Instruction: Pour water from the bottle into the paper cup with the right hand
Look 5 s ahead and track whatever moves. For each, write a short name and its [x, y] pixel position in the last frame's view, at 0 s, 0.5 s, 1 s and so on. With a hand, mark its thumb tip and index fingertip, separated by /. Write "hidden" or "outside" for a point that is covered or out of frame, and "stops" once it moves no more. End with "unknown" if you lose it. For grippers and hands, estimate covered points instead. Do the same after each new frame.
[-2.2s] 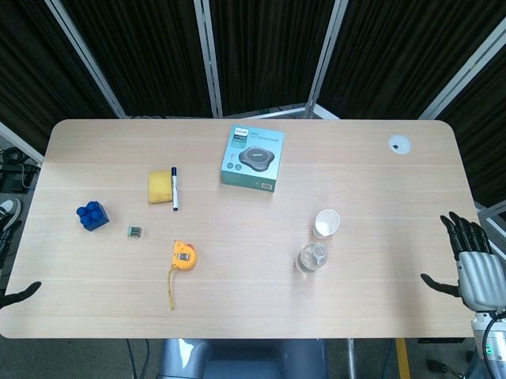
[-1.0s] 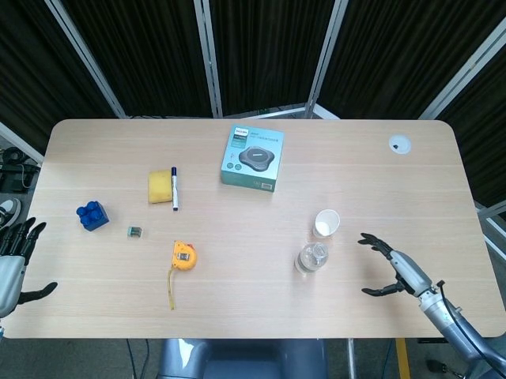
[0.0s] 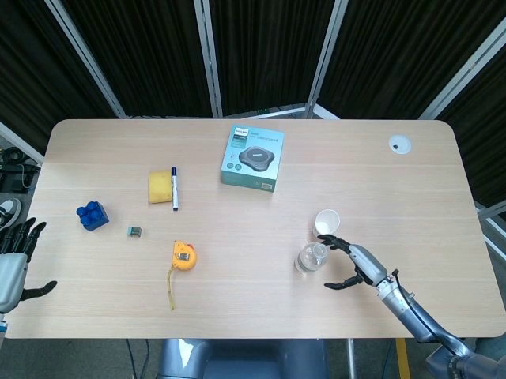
clear plastic water bottle: [311, 257] [310, 258] [309, 259] [310, 258] [319, 259] [352, 246] [372, 227] [374, 216] [375, 213] [377, 210] [380, 207]
right robot hand: [324, 284]/[320, 242] [317, 282]/[313, 242] [309, 280]/[305, 244] [301, 276]/[296, 249] [304, 272]/[302, 256] [337, 258]/[336, 240] [361, 238]/[361, 217] [368, 229]/[367, 205] [373, 227]/[369, 202] [377, 225]/[370, 199] [379, 222]/[370, 196]

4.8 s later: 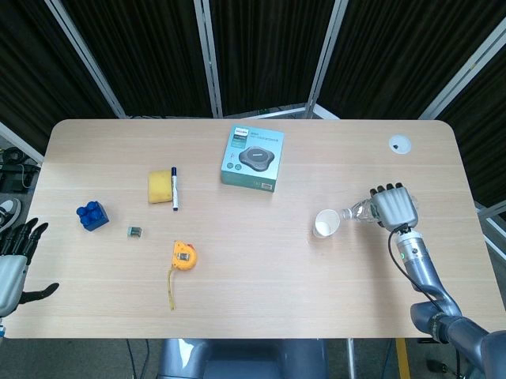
clear plastic water bottle: [379, 208] [380, 206] [382, 206] [383, 205] [385, 205] [382, 205] [372, 212] [364, 230] [329, 258] [305, 268] [306, 269]
left robot hand: [58, 284]/[48, 223] [58, 284]/[48, 223] [60, 285]/[49, 224] [60, 285]/[50, 224] [61, 286]/[51, 225] [61, 286]/[52, 226] [62, 288]/[54, 227] [64, 289]/[56, 228] stops
right robot hand: [379, 223]/[371, 197] [379, 220]/[369, 193] [381, 220]/[370, 192] [382, 219]/[371, 191] [383, 219]/[373, 190] [379, 219]/[372, 192] [364, 225]/[364, 200] [347, 241]/[349, 222] [315, 273]/[314, 255] [294, 283]/[290, 265] [295, 283]/[291, 263]

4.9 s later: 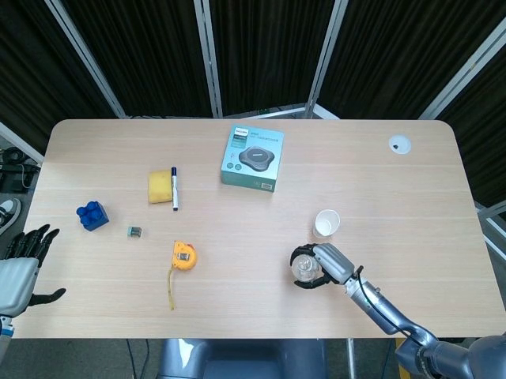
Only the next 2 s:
left robot hand: [66, 290]/[59, 230] [66, 291]/[60, 231] [63, 293]/[57, 232] [56, 290]/[44, 229] [51, 285]/[39, 224]
right robot hand: [294, 282]/[291, 265] [298, 288]/[289, 257] [315, 290]/[304, 235] [353, 286]/[344, 232] [410, 272]/[418, 215]

